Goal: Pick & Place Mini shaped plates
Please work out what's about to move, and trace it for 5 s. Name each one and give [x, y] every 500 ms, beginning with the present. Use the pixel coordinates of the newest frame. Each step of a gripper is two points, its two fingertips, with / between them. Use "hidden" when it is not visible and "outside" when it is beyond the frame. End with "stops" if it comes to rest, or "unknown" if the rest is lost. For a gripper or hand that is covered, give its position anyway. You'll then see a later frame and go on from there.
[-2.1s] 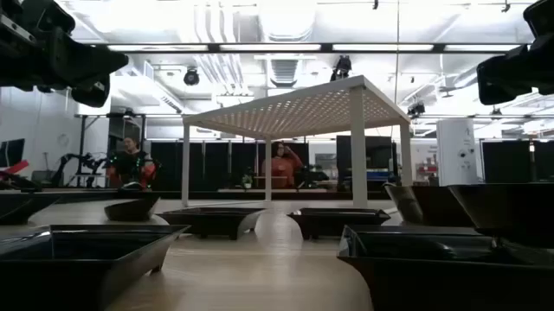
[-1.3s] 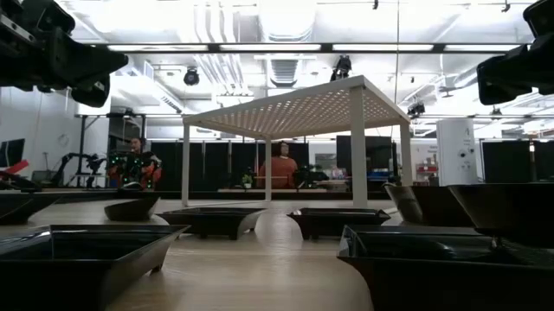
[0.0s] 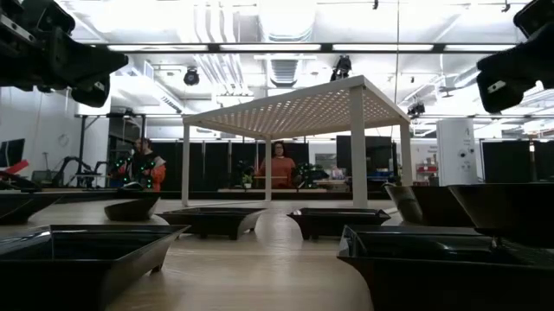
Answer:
robot's right gripper: [481, 73]/[481, 73] [478, 44]/[478, 44] [485, 86]/[476, 91] outside outside outside outside outside outside outside outside

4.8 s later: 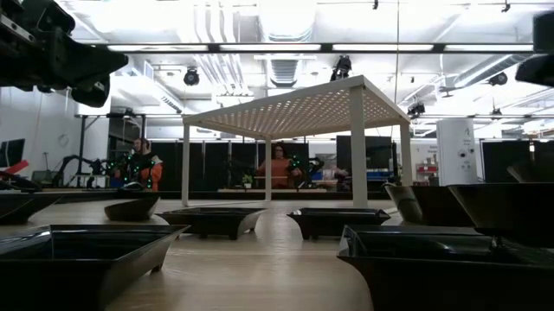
small black plastic dish: [549, 179] [501, 78] [421, 51] [378, 78] [368, 85] [361, 91] stops
robot's right gripper: outside [486, 65]/[486, 65] [403, 48]/[403, 48] [360, 76]/[360, 76] [341, 81]/[341, 81] [345, 96]/[345, 96] [342, 94]/[342, 94] [335, 79]/[337, 79] [346, 29]/[346, 31] outside [452, 73]/[433, 73]

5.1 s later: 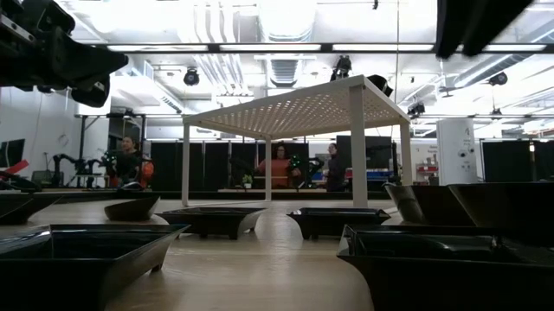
small black plastic dish: [450, 206] [450, 206] [450, 206] [450, 206] [449, 206] [447, 206] [457, 195] [471, 144] [441, 110] [400, 82] [358, 54]
robot's right gripper: [455, 95]/[435, 92] [454, 165]/[438, 158] [470, 214]/[454, 203] [466, 216]/[456, 209] [450, 214]/[443, 208] [444, 214]/[440, 210] [449, 200]/[449, 200] [465, 137]/[465, 137] [467, 22]/[466, 22] outside [343, 35]/[343, 35]

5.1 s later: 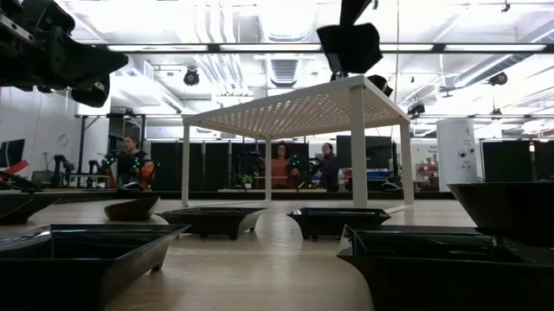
small black plastic dish: [350, 48] [356, 67] [361, 78] [360, 77] [361, 82] [361, 90] stops
robot's right gripper: [343, 41]/[343, 41] [352, 70]/[352, 70] [356, 77]/[356, 77] [355, 76]/[355, 76] [353, 77]/[353, 77] [351, 75]/[353, 73] [358, 55]/[358, 55] outside outside outside outside

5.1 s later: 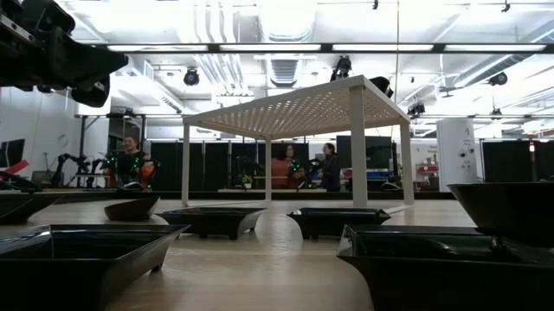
small black plastic dish: hidden hidden hidden hidden hidden [431, 10] [390, 16] [348, 38] [351, 71] [358, 82] [359, 84]
robot's right gripper: outside outside outside outside outside [505, 1]/[505, 1] outside [338, 38]/[338, 38] [344, 67]/[344, 67] [350, 78]/[350, 78] [351, 80]/[352, 79]

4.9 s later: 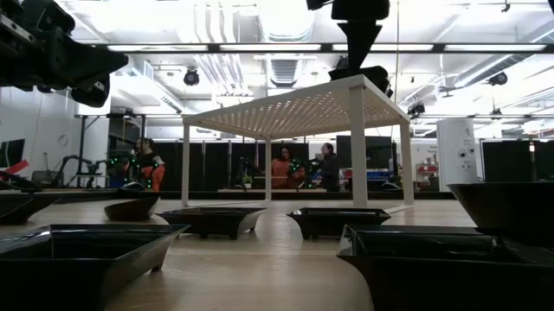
small black plastic dish: [524, 213] [524, 213] [524, 213] [524, 213] [524, 213] [524, 213] [524, 213] [524, 213] [527, 210] [529, 183] [520, 102]
robot's right gripper: [351, 80]/[352, 80] [348, 74]/[350, 72] [365, 43]/[364, 44] outside outside outside outside outside outside outside outside

